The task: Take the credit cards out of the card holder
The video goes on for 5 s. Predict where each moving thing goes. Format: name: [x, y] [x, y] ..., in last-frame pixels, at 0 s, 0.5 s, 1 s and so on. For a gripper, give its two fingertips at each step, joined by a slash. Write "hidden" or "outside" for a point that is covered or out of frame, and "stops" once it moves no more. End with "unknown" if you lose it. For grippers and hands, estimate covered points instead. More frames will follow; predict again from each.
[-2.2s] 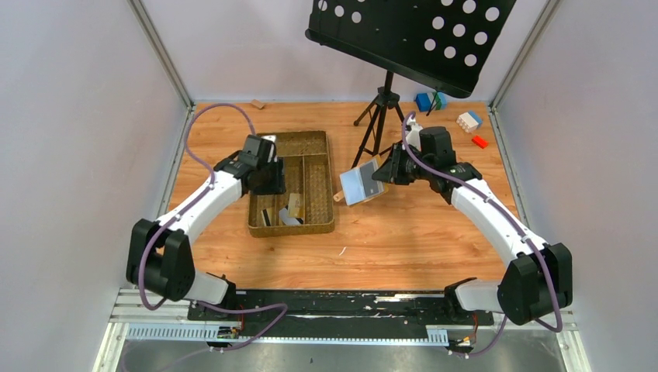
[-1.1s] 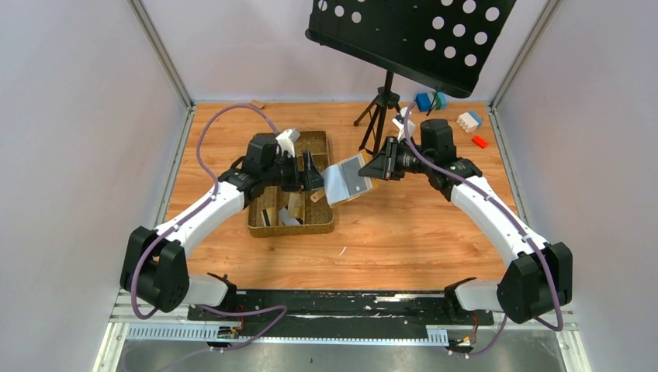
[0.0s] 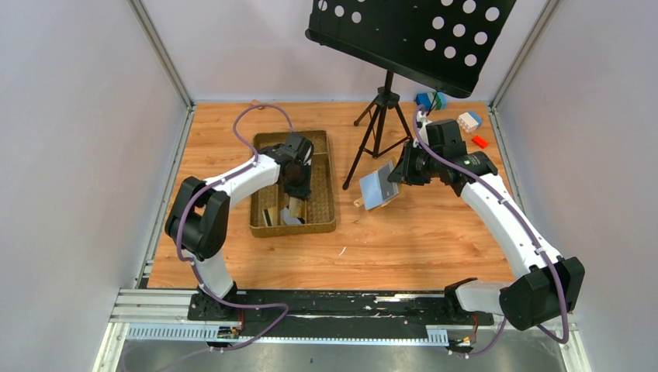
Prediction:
tan card holder with clear sleeves: [378, 187] [376, 188] [370, 188] [360, 188] [346, 181] [340, 176] [339, 176] [340, 179] stops
black credit card: [387, 182] [384, 183] [378, 183] [369, 183] [355, 177] [349, 171] [349, 172] [349, 176] stops
gold credit card: [297, 207] [291, 200] [282, 197] [273, 197] stops
robot's left gripper: [306, 199]/[309, 199] [298, 181]/[298, 181] [295, 192]/[295, 192] [305, 198]/[321, 194] [309, 180]/[331, 176] [323, 179]/[336, 173] [333, 170]/[333, 170] [334, 173]/[335, 173] stops
robot's right gripper: [391, 178]/[392, 179] [390, 179]/[391, 179] [387, 179]/[388, 179] [379, 181]/[380, 182] [360, 171]/[360, 171] [354, 165]/[355, 166] [354, 166]/[356, 168] [358, 175]/[359, 176] [360, 182]/[360, 182] [358, 180]/[358, 180] [355, 178]/[355, 178]

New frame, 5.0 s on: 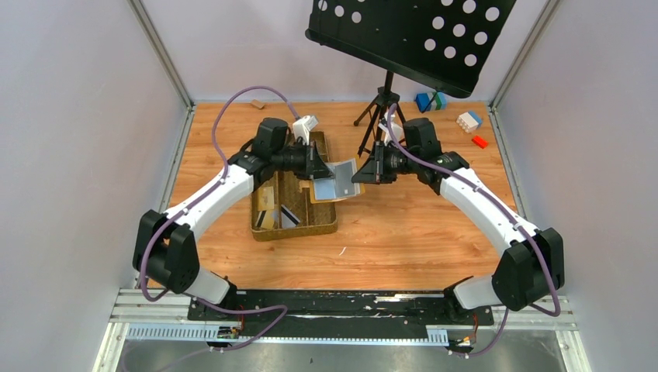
tan card holder with clear sleeves: [336, 181] [340, 178] [343, 180] [343, 180] [341, 180] [344, 180] [351, 179] [350, 180] [347, 182] [347, 181] [352, 175]
robot's left gripper: [334, 176]/[334, 176] [337, 172]/[337, 172] [342, 175]/[342, 175] [345, 172]/[345, 172] [346, 174]/[346, 174] [349, 172]/[349, 172] [351, 171]/[351, 171] [350, 173]/[350, 173] [346, 176]/[346, 176] [345, 174]/[345, 174] [351, 165]/[351, 165]
robot's right gripper: [355, 179]/[355, 179] [356, 176]/[358, 176] [364, 175]/[368, 176] [362, 174]/[363, 175] [352, 174]/[356, 175] [355, 173]/[359, 174] [354, 174]/[365, 175] [354, 176]/[365, 178] [356, 180]/[370, 183] [353, 175]/[368, 179] [356, 179]/[360, 180]

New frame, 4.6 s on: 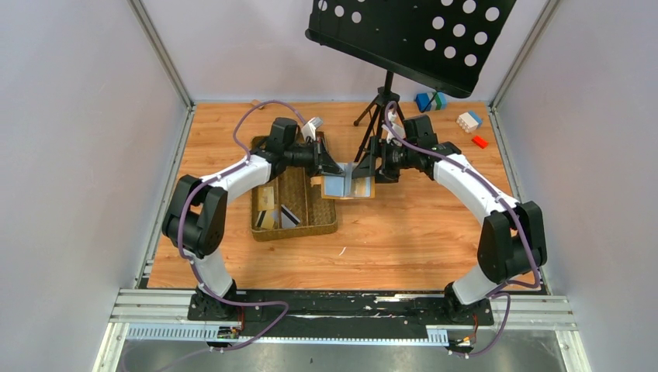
tan card holder with clear sleeves: [347, 181] [353, 174] [354, 184] [360, 187] [361, 187] [359, 191] [360, 192] [362, 188] [365, 177] [366, 172] [366, 171]
robot's left gripper: [345, 174]/[345, 174] [350, 166]/[351, 165] [355, 179]/[363, 172] [354, 186]/[361, 180] [351, 185]/[351, 185] [346, 190]/[346, 190] [346, 190]/[346, 190] [351, 186]/[351, 186] [355, 174]/[355, 173] [356, 169]/[356, 169] [356, 168]/[356, 168]
robot's right gripper: [353, 176]/[366, 180] [357, 179]/[359, 180] [365, 183]/[366, 183] [371, 192]/[372, 192] [370, 196]/[379, 197] [376, 197]/[391, 201] [367, 186]/[376, 188] [360, 187]/[367, 188] stops

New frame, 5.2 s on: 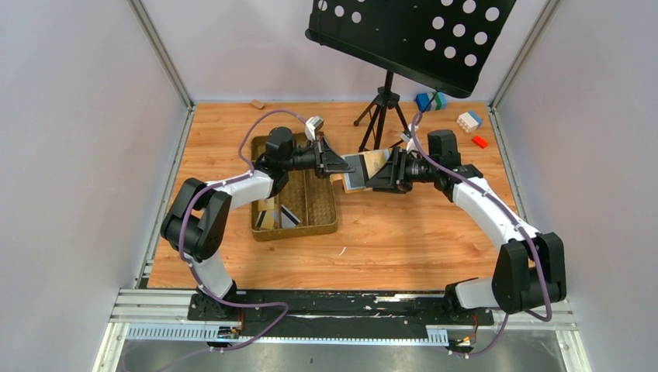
tan card holder with clear sleeves: [366, 171] [369, 176] [371, 172] [371, 172] [372, 174] [373, 176] [373, 177] [374, 179] [370, 180] [348, 179] [309, 169]
black credit card: [357, 172] [361, 176] [362, 172] [363, 172] [365, 174] [366, 174] [367, 176] [369, 177] [372, 179] [378, 184] [363, 187]
robot's left gripper: [356, 169]/[356, 169] [359, 174]/[359, 174] [360, 168]/[360, 168] [360, 169]/[360, 169] [361, 172]/[361, 172] [362, 173]/[362, 173] [362, 174]/[362, 174] [362, 176]/[362, 175] [362, 176]/[362, 175] [347, 179]/[347, 178] [301, 166]/[301, 165]
robot's right gripper: [368, 184]/[372, 186] [369, 178]/[375, 182] [367, 173]/[371, 176] [367, 172]/[367, 172] [370, 174]/[370, 174] [371, 174]/[372, 176] [372, 176]/[372, 176] [374, 177]/[374, 177] [378, 179]/[378, 179] [387, 186]/[387, 186] [368, 187]/[368, 187]

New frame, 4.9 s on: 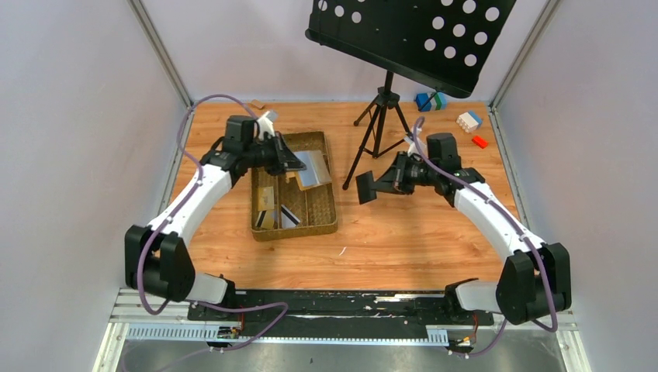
tan card holder with clear sleeves: [311, 170] [287, 165] [272, 165] [272, 168] [276, 172] [292, 171] [307, 173] [332, 185] [338, 183] [334, 175] [342, 176]
black credit card: [366, 187] [333, 188] [323, 176] [317, 175] [318, 190] [320, 195] stops
robot's left gripper: [305, 168]/[306, 167] [283, 164]/[284, 163] [267, 166]/[268, 165] [268, 168]/[269, 168] [271, 171]/[272, 171] [286, 169]/[287, 169] [299, 173]/[299, 173] [324, 185]/[325, 185] [331, 184]/[332, 184] [325, 174]/[326, 174] [335, 175]/[335, 175]
robot's right gripper: [372, 187]/[372, 187] [337, 186]/[337, 186] [327, 173]/[327, 173] [321, 168]/[321, 168] [320, 182]/[321, 182] [325, 174]/[335, 173] [360, 165]/[377, 164] [376, 178]/[399, 182] [370, 186]/[390, 185] [367, 182]/[385, 180] [367, 186]/[382, 186]

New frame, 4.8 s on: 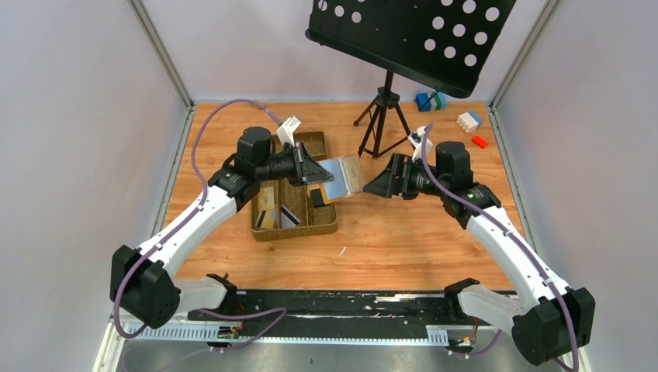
tan card holder with clear sleeves: [340, 178] [347, 173] [351, 175] [355, 178] [354, 181] [356, 186] [355, 186] [352, 184] [349, 182] [344, 180] [344, 177]
robot's left gripper: [332, 177]/[333, 177] [337, 173]/[337, 172] [341, 176]/[341, 176] [341, 178]/[341, 178] [336, 182]/[337, 182] [283, 180]/[306, 172] [310, 191]/[327, 186] [333, 190]/[342, 187] [343, 188]/[350, 185] [350, 185]/[353, 183] [352, 180]/[352, 180]
robot's right gripper: [365, 188]/[382, 188] [365, 185]/[375, 187] [365, 179]/[370, 178] [372, 175]/[374, 175] [373, 177]/[373, 177] [374, 185]/[374, 185] [378, 184]/[378, 184] [371, 180]/[371, 180] [364, 177]/[364, 177] [360, 176]/[360, 176] [360, 172]/[360, 172]

